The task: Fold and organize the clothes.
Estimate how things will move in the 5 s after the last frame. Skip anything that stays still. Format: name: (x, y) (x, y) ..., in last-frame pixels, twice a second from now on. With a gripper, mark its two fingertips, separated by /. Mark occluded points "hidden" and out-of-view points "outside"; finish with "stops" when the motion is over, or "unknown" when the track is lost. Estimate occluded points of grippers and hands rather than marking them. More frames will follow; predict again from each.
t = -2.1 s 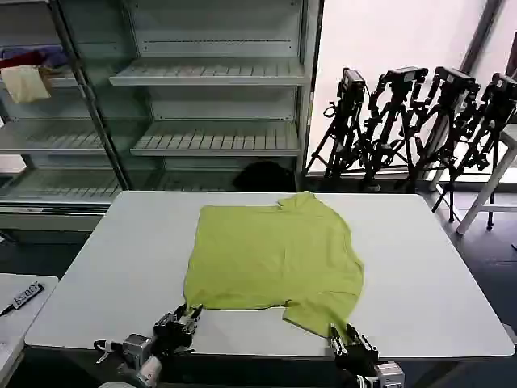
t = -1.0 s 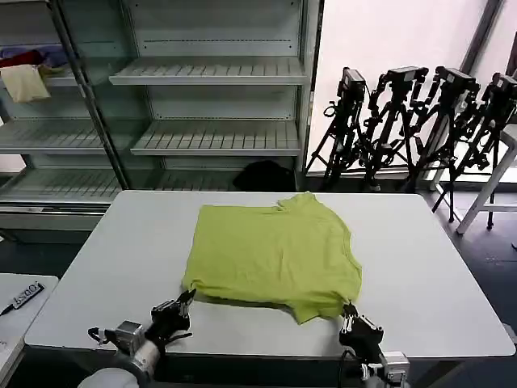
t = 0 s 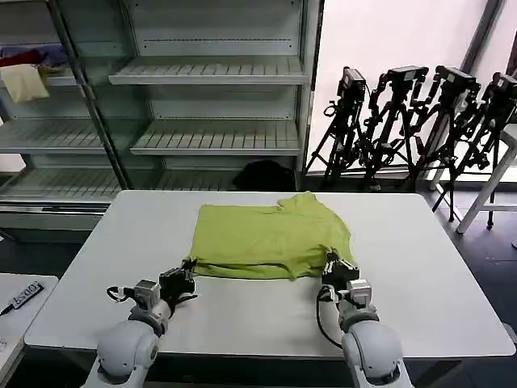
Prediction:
green T-shirt: (273, 240) (272, 239) (272, 238) (271, 237) (271, 237) (270, 238) (268, 242) (267, 246) (262, 258) (256, 273) (251, 285)
robot's left gripper: (196, 257)/(196, 257) (186, 250)/(211, 255) (186, 245)/(212, 251) (183, 250)/(209, 257) (184, 256)/(210, 262) (195, 261)/(196, 261) (193, 266)/(193, 266) (185, 269)/(185, 269) (168, 286)/(168, 286) (156, 306)/(157, 306) (132, 311)/(162, 321)
robot's right gripper: (322, 237)/(322, 237) (310, 228)/(336, 223) (315, 228)/(341, 223) (333, 249)/(361, 245) (350, 258)/(354, 257) (353, 262)/(353, 262) (353, 261)/(353, 261) (351, 271)/(351, 271) (353, 291)/(353, 291) (345, 314)/(346, 313) (332, 319)/(364, 313)

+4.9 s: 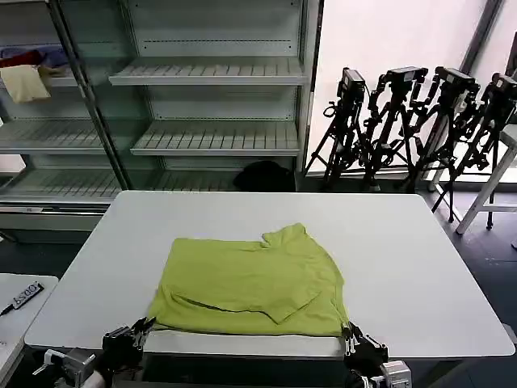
robot's left gripper: (137, 311)/(166, 321) (122, 299)/(153, 305) (140, 254)/(169, 257) (167, 225)/(193, 230) (173, 223)/(197, 229) (166, 230)/(190, 236) (169, 235)/(192, 241) (175, 237)/(191, 241) (184, 241)/(185, 241) (182, 237)/(182, 237) (180, 235)/(180, 235)
robot's right gripper: (332, 320)/(363, 314) (332, 299)/(363, 294) (313, 242)/(341, 239) (298, 214)/(323, 212) (293, 216)/(317, 213) (291, 220)/(314, 216) (294, 223)/(311, 220) (299, 228)/(299, 228) (299, 227)/(299, 227) (298, 220)/(298, 220) (300, 227)/(300, 227)

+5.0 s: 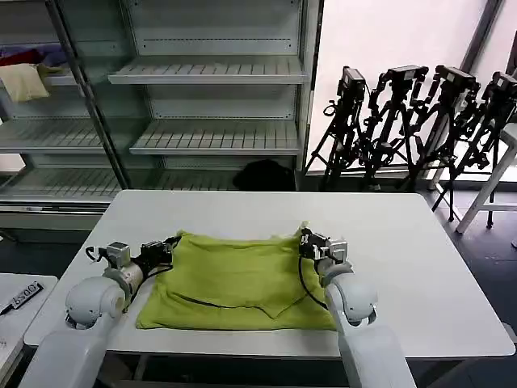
green T-shirt: (243, 282) (242, 289) (241, 296) (241, 299) (242, 300) (242, 301) (242, 301) (242, 301) (242, 301) (244, 300) (207, 293)
robot's left gripper: (180, 235)/(180, 235) (173, 252)/(173, 252) (169, 269)/(169, 269) (168, 276)/(168, 276) (165, 279)/(172, 282) (155, 274)/(181, 285) (144, 267)/(172, 273) (141, 285)/(164, 284) (160, 293)/(160, 293) (162, 290)/(162, 290) (124, 262)/(124, 262)
robot's right gripper: (300, 227)/(300, 227) (303, 249)/(303, 249) (305, 262)/(305, 262) (311, 271)/(311, 271) (301, 279)/(328, 271) (306, 284)/(333, 274) (313, 260)/(342, 254) (322, 237)/(352, 234) (328, 230)/(359, 228) (334, 230)/(364, 229) (339, 233)/(370, 232)

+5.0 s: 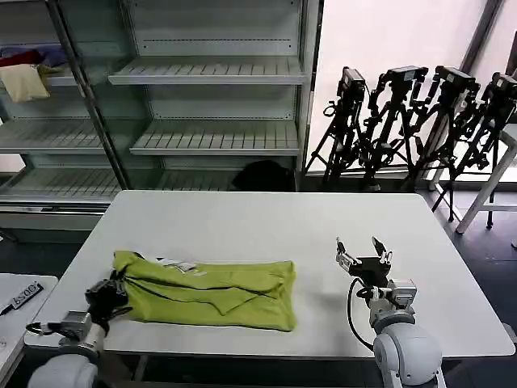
green T-shirt: (207, 293) (208, 291) (218, 292) (225, 293) stops
robot's left gripper: (124, 262)/(124, 262) (136, 240)/(136, 240) (218, 261)/(218, 261) (250, 267)/(251, 267) (258, 265)/(260, 265) (253, 264)/(280, 276) (257, 261)/(285, 272) (195, 246)/(223, 252) (175, 270)/(203, 274) (187, 279)/(205, 281) (203, 283)/(203, 283)
robot's right gripper: (339, 233)/(370, 232) (341, 238)/(371, 237) (343, 241)/(373, 240) (341, 242)/(371, 241) (341, 244)/(371, 243) (340, 244)/(370, 242) (339, 243)/(369, 242) (324, 241)/(353, 237) stops

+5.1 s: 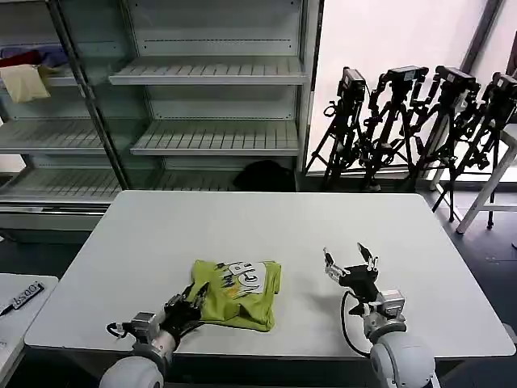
green T-shirt: (229, 294) (228, 294) (157, 281) (82, 254) (107, 254) (158, 263) (199, 270) (199, 270) (201, 270) (214, 270) (226, 271)
robot's left gripper: (202, 283)/(203, 283) (197, 281)/(197, 281) (133, 262)/(133, 262) (50, 218)/(50, 218) (143, 241)/(143, 241) (212, 249)/(232, 260) (232, 241)/(259, 254) (201, 229)/(230, 239) (148, 236)/(179, 240) (124, 239)/(157, 241) (117, 243)/(150, 244)
robot's right gripper: (325, 243)/(354, 238) (326, 245)/(354, 240) (326, 246)/(355, 241) (328, 252)/(356, 248) (335, 261)/(364, 256) (324, 261)/(352, 256) (293, 262)/(320, 258) (253, 260)/(278, 259) (238, 264)/(241, 265) (240, 269)/(240, 269) (265, 263)/(265, 263)

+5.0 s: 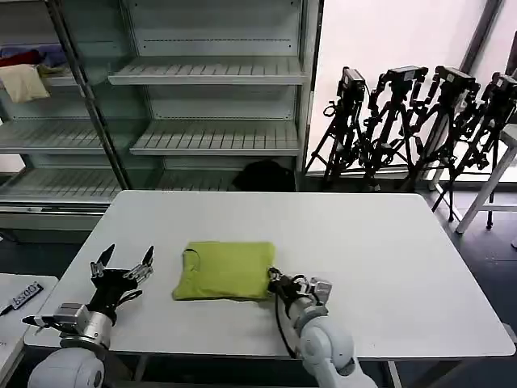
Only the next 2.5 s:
green T-shirt: (226, 271) (258, 269) (266, 269) stops
robot's left gripper: (117, 243)/(150, 244) (118, 242)/(151, 243) (120, 241)/(153, 242) (137, 241)/(167, 242) (140, 239)/(170, 242) (136, 240)/(166, 243)
robot's right gripper: (265, 263)/(265, 263) (289, 257)/(315, 259) (304, 254)/(330, 254) (357, 248)/(385, 249) (393, 233)/(425, 231) (395, 234)/(428, 230)

